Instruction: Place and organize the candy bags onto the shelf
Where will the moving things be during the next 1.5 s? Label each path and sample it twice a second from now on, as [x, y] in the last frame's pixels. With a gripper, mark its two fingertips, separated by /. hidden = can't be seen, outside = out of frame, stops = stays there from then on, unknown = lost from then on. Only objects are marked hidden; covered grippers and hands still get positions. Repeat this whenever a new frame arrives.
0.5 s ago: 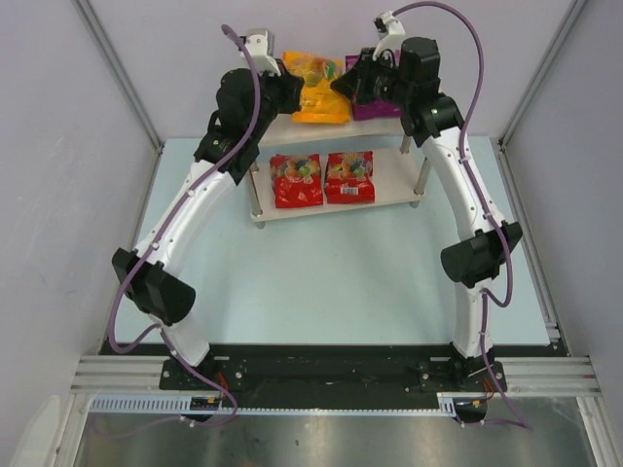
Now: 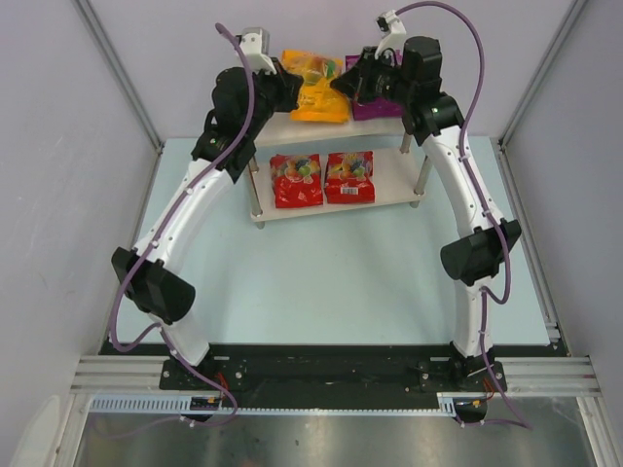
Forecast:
robot's left gripper: [300, 77]/[300, 77] [293, 83]/[300, 83] [272, 81]/[294, 79] [226, 90]/[261, 87]
robot's right gripper: [331, 83]/[331, 83] [327, 82]/[333, 82] [330, 71]/[343, 68] [350, 103]/[378, 94]

